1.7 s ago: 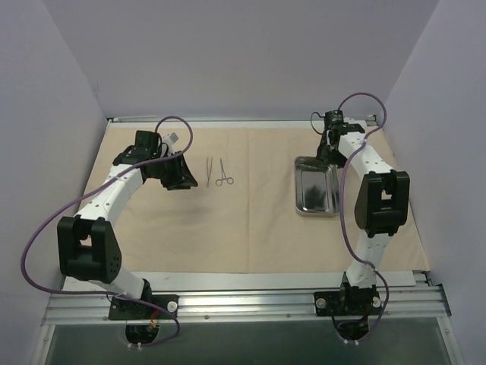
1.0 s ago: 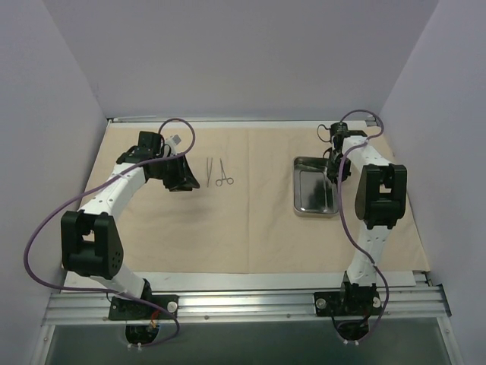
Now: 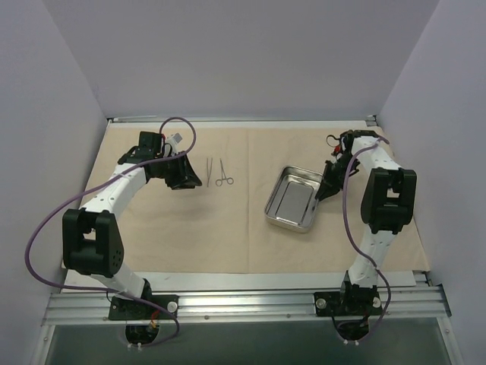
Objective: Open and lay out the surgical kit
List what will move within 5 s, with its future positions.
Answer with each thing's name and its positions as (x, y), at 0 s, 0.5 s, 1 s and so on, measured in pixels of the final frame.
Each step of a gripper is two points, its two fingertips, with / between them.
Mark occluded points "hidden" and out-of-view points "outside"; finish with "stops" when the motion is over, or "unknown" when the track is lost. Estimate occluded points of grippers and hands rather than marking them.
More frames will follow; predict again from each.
steel tray: (294, 198) (298, 196) (295, 197) (291, 202) (292, 204) (301, 192) (311, 183) stops
short steel tweezers: (301, 181) (304, 178) (301, 180) (296, 187) (297, 190) (306, 176) (314, 165) stops
slim steel scalpel handle: (300, 183) (304, 181) (301, 182) (296, 189) (296, 192) (305, 178) (314, 167) stops
right gripper: (316, 198)/(319, 201) (314, 199)/(322, 203) (311, 202)/(318, 207) (311, 209)/(315, 213) (312, 213)/(316, 216) (320, 200)/(324, 203) (328, 189)/(334, 191) (323, 182)/(332, 186) (312, 163)/(320, 170) (306, 151)/(314, 161) (315, 160)/(321, 168)

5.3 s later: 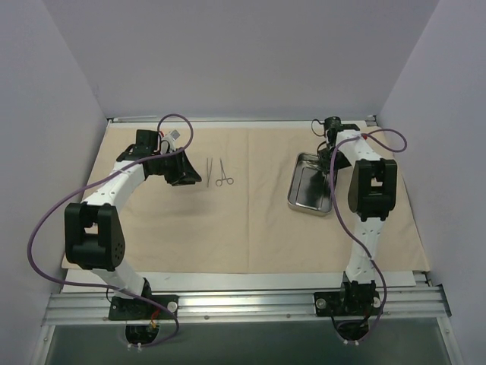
short steel tweezers: (314, 167) (317, 167) (319, 173) (319, 176) (314, 179) (294, 172) (257, 175) (253, 177) (249, 179) (239, 179) (200, 174)
left gripper: (202, 180)/(195, 183) (201, 181)/(194, 184) (201, 182)/(194, 185) (201, 182)/(195, 186) (210, 182)/(203, 186) (239, 183)/(232, 186) (250, 177)/(242, 181) (253, 177)/(246, 181) (253, 177)/(247, 180) (243, 176)/(240, 178) (204, 172)/(200, 173)
right gripper: (319, 166)/(325, 173) (320, 167)/(326, 172) (322, 169)/(326, 172) (323, 171)/(327, 174) (318, 172)/(321, 175) (295, 163)/(298, 165) (255, 159)/(258, 161) (250, 161)/(253, 164) (246, 162)/(250, 165) (248, 161)/(257, 164) (283, 159)/(300, 164)

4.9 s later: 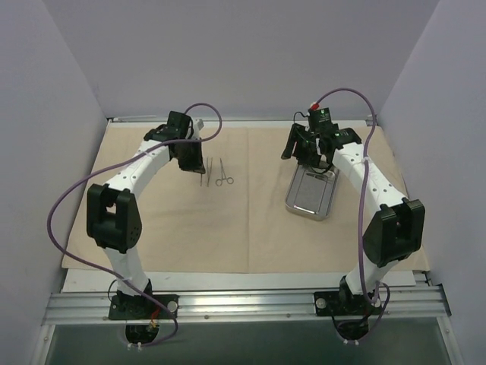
left gripper: (205, 172)/(201, 173) (198, 176)/(195, 176) (199, 177)/(196, 177) (200, 177)/(197, 177) (197, 172)/(192, 173) (194, 168)/(187, 169) (194, 170)/(187, 170) (195, 175)/(188, 177) stops
right gripper: (283, 158)/(299, 163) (289, 163)/(306, 169) (292, 166)/(309, 171) (295, 168)/(312, 173) (299, 167)/(315, 174) (303, 165)/(318, 174) (312, 165)/(325, 176) (317, 165)/(328, 176) (320, 167)/(328, 178) (321, 171)/(326, 180) (318, 176)/(323, 181)

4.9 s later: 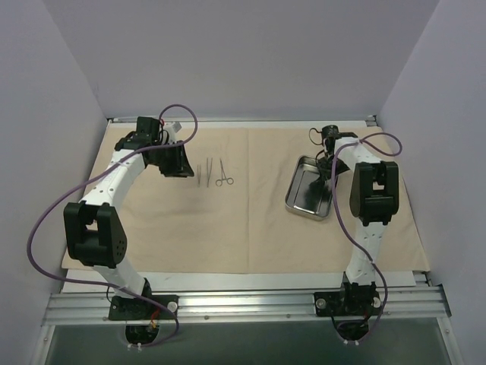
slim steel scalpel handle: (319, 178) (316, 181) (278, 167) (257, 165) (245, 158) (244, 157) (242, 155) (221, 156) (196, 165) (189, 171) (188, 173)
left gripper: (194, 175)/(187, 176) (197, 174)/(190, 176) (239, 177)/(232, 179) (243, 171)/(237, 174) (248, 163)/(243, 167) (247, 162)/(243, 165) (246, 161)/(243, 163) (224, 163)/(221, 164) (199, 172)/(196, 173) (191, 178)/(188, 178) (190, 179)/(187, 179)
right gripper: (319, 176)/(323, 181) (316, 179)/(319, 182) (278, 164)/(281, 165) (256, 162)/(258, 164) (244, 154)/(246, 157) (243, 152)/(246, 156) (242, 150)/(245, 156) (265, 150)/(274, 158) (291, 156)/(305, 165) (299, 162)/(313, 172) (300, 163)/(314, 173)

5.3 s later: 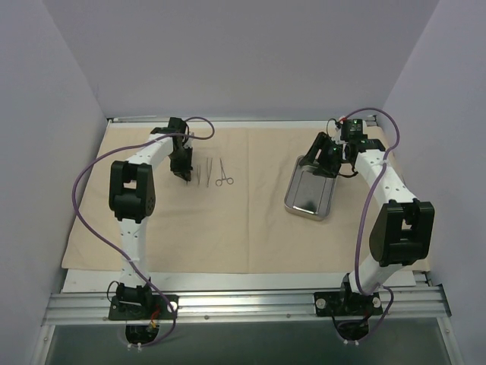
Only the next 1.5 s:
left gripper: (191, 180)/(188, 180) (189, 176)/(183, 177) (193, 171)/(180, 175) (208, 179)/(190, 189)
right gripper: (299, 163)/(314, 173) (299, 166)/(316, 176) (298, 171)/(318, 183) (292, 186)/(316, 195)

